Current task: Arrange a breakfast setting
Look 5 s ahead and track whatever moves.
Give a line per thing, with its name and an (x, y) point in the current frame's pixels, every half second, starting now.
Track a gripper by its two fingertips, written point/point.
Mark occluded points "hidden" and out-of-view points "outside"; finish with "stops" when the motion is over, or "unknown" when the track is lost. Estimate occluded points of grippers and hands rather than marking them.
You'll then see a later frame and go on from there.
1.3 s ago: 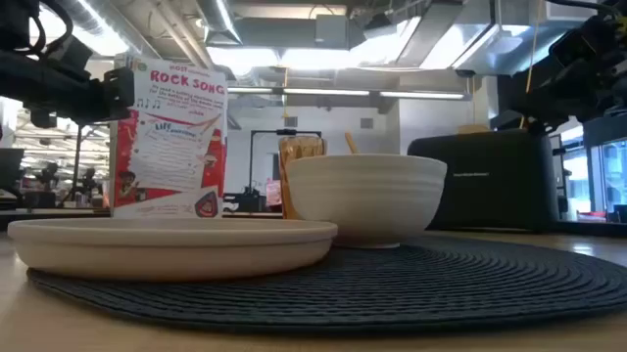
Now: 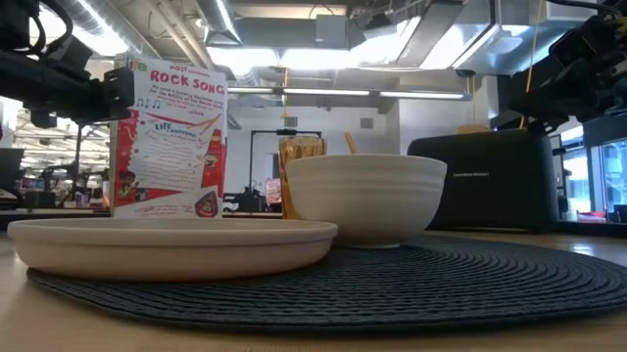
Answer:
robot's left gripper: (130, 113)/(130, 113) (130, 113)/(130, 113) (130, 113)/(130, 113) (130, 113)/(130, 113) (130, 113)/(130, 113) (131, 112)/(131, 112) (129, 112)/(129, 112) (142, 91)/(142, 91) (140, 6)/(141, 5) outside (119, 10)/(147, 12)
robot's right gripper: (511, 106)/(511, 106) (511, 106)/(511, 106) (511, 106)/(511, 106) (504, 111)/(504, 111) (498, 115)/(498, 115) outside (503, 13)/(503, 13) (486, 42)/(481, 59) (450, 15)/(456, 45) (413, 5)/(420, 31) (413, 7)/(420, 33)

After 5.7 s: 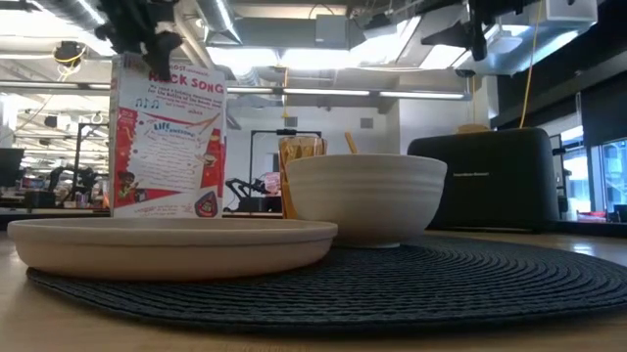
robot's left gripper: (155, 78)/(172, 83) (199, 93)/(208, 94) (229, 69)/(229, 69) (217, 34)/(228, 34) (156, 12)/(172, 4) (146, 54)/(164, 46) (154, 53)/(171, 45) (147, 52)/(162, 47) (145, 36)/(161, 30) (135, 38)/(157, 33) (118, 82)/(149, 78)
robot's right gripper: (414, 14)/(421, 42) (415, 20)/(422, 46) (417, 28)/(421, 40) (417, 25)/(421, 42) (415, 15)/(422, 47) stops

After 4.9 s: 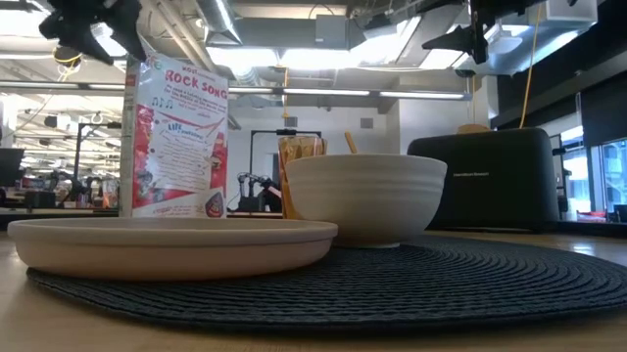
red and white cereal box: (174, 139) (174, 139) (175, 139) (172, 139) (175, 139) (202, 77) (226, 36) (246, 28) (261, 31) (268, 51) (272, 49)
robot's left gripper: (117, 68)/(147, 65) (123, 125)/(155, 124) (129, 155)/(162, 154) (131, 169)/(158, 169) (146, 163)/(159, 164) (170, 94)/(181, 96) (174, 11)/(176, 5) outside (208, 13)/(193, 15) (223, 22)/(205, 28) (219, 23)/(201, 26)
robot's right gripper: (415, 13)/(422, 46) (416, 8)/(420, 43) (416, 5)/(420, 41) (417, 3)/(420, 40) (416, 3)/(420, 40) (416, 4)/(420, 40) (418, 1)/(419, 37) (419, 6)/(421, 42) (421, 29)/(429, 60) (422, 30)/(429, 61) (420, 15)/(424, 51)

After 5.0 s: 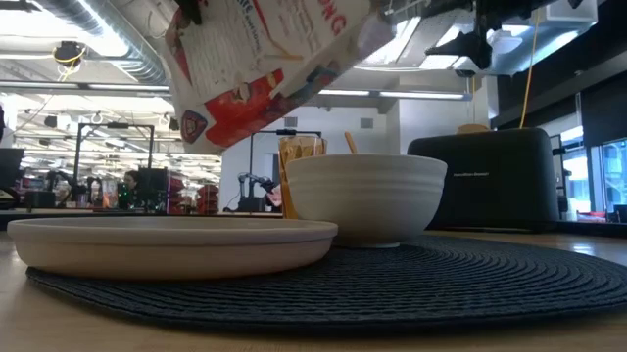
red and white cereal box: (272, 49) (271, 61) (283, 54) (294, 45) (294, 43) (295, 44) (305, 38) (311, 31) (336, 33) (363, 31) (380, 22)
robot's left gripper: (219, 23)/(201, 26) (229, 30)/(216, 27) (232, 27)/(225, 24) (240, 20)/(235, 17) (238, 14)/(237, 13) (231, 16)/(231, 16) (243, 13)/(243, 13) (251, 7)/(250, 5) (252, 23)/(246, 10) (251, 62)/(242, 44) (305, 34)/(301, 14)
robot's right gripper: (420, 15)/(424, 51) outside outside outside outside outside outside outside outside outside outside

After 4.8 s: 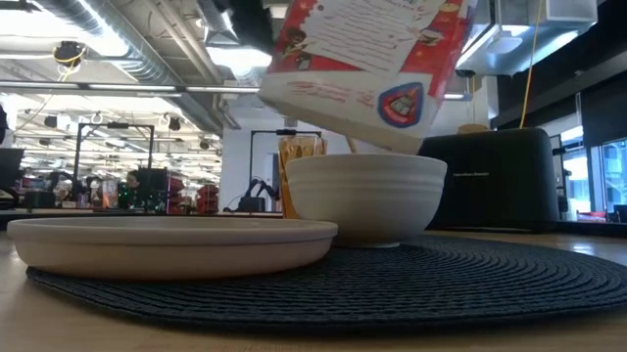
red and white cereal box: (375, 27) (387, 14) (393, 13) (383, 35) (347, 64) (339, 53) (275, 27) (202, 43) (164, 60) (173, 59) (174, 59)
white ribbed bowl: (366, 198) (366, 198) (366, 198) (348, 194) (279, 176) (288, 181) stops
robot's left gripper: (279, 53)/(273, 34) (335, 14)/outside (333, 38)/(330, 15) (295, 57)/(292, 51) (293, 19)/(289, 13) outside outside outside (145, 6)/(135, 1) stops
robot's right gripper: outside outside outside outside outside outside (426, 22)/(437, 43) (374, 95)/(390, 118) (339, 133)/(357, 156) (328, 172)/(348, 194) (333, 193)/(343, 202)

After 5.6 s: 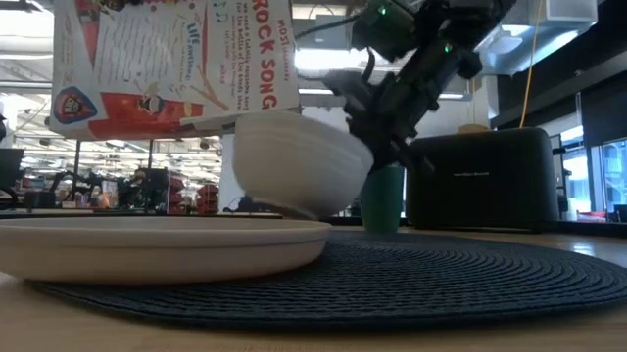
red and white cereal box: (175, 58) (180, 67) (193, 65) (221, 51) (247, 46) (269, 47) (262, 24) (249, 32) (256, 42) (268, 52) (279, 61)
white ribbed bowl: (301, 164) (357, 184) (370, 197) stops
robot's left gripper: (149, 10)/(139, 5) (156, 18)/(146, 13) (176, 23)/(166, 19) outside (215, 14)/(203, 14) (216, 18)/(205, 20) outside (191, 4)/(191, 4) (210, 38)/(210, 38) (221, 34)/(221, 34) (226, 13)/(226, 13)
robot's right gripper: (340, 182)/(341, 183) (386, 172)/(387, 172) (390, 183)/(399, 187) (418, 106)/(435, 120) (428, 94)/(446, 107) (415, 80)/(430, 96) outside outside outside/(427, 4) (429, 0)/(435, 13) outside/(435, 12)

